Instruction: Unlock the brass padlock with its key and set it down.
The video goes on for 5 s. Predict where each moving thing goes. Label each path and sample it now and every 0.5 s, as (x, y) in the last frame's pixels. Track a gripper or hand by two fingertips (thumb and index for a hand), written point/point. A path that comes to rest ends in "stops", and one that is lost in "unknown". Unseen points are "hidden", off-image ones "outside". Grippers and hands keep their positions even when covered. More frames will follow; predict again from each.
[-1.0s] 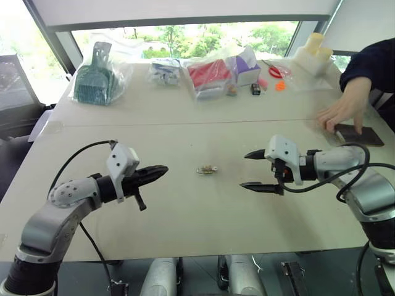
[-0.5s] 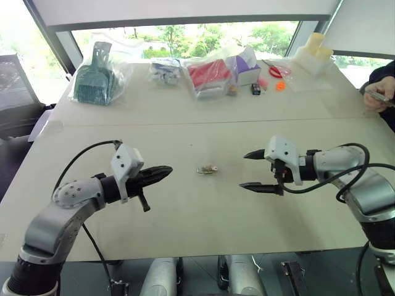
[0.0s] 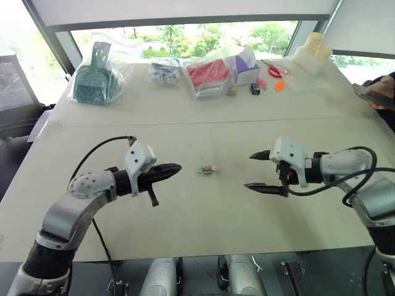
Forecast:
brass padlock: (205, 170) (205, 170) (205, 170) (205, 169) (200, 166) (187, 149) (190, 147) stops
small silver key: (214, 169) (214, 169) (214, 169) (215, 169) (210, 166) (198, 149) (201, 146) stops
left gripper: (180, 166)/(182, 168) (192, 166)/(199, 180) (201, 154)/(209, 175) (207, 161)/(212, 174) (204, 161)/(207, 170) (192, 145)/(193, 155) (195, 142)/(197, 152) (196, 141)/(198, 150) stops
right gripper: (249, 157)/(244, 185) (248, 156)/(241, 184) (247, 157)/(238, 185) (250, 158)/(239, 186) (243, 151)/(232, 179) (215, 131)/(211, 161) (201, 130)/(199, 155) (200, 142)/(201, 146) (199, 139)/(200, 144) (196, 124)/(201, 152) (190, 127)/(196, 153)
human hand: (374, 94)/(373, 105) (372, 91)/(376, 108) (378, 90)/(377, 110) (378, 92)/(377, 112) (375, 91)/(375, 111) (379, 90)/(377, 111) stops

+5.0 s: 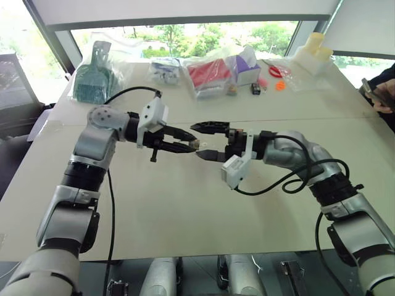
brass padlock: (191, 144) (190, 144) (190, 144) (190, 145) (190, 145) (191, 145) (191, 144) (193, 144) (199, 148) (201, 162) (205, 168)
small silver key: (203, 145) hidden hidden hidden hidden hidden hidden hidden hidden (210, 162) (212, 173)
left gripper: (197, 139)/(196, 150) (197, 139)/(197, 150) (197, 139)/(197, 150) (194, 130)/(194, 153) (190, 129)/(190, 144) (188, 139)/(188, 141) (187, 146)/(187, 148) (184, 146)/(185, 148) (178, 155)/(178, 157) (177, 170)/(178, 171) (177, 167)/(178, 169)
right gripper: (190, 127)/(196, 153) (191, 133)/(195, 150) (193, 139)/(196, 146) (191, 139)/(195, 146) (191, 139)/(195, 146) (193, 139)/(196, 146) (193, 138)/(197, 146) (194, 139)/(198, 146) (201, 143)/(204, 150) (201, 155)/(205, 164) (214, 154)/(218, 181)
human hand: (377, 87)/(376, 109) (377, 87)/(376, 109) (378, 87)/(376, 109) (377, 87)/(376, 109) (377, 87)/(376, 109) (376, 87)/(376, 109) (377, 88)/(377, 108) (377, 87)/(377, 108) (376, 87)/(375, 108) (371, 89)/(372, 105) (373, 95)/(376, 112)

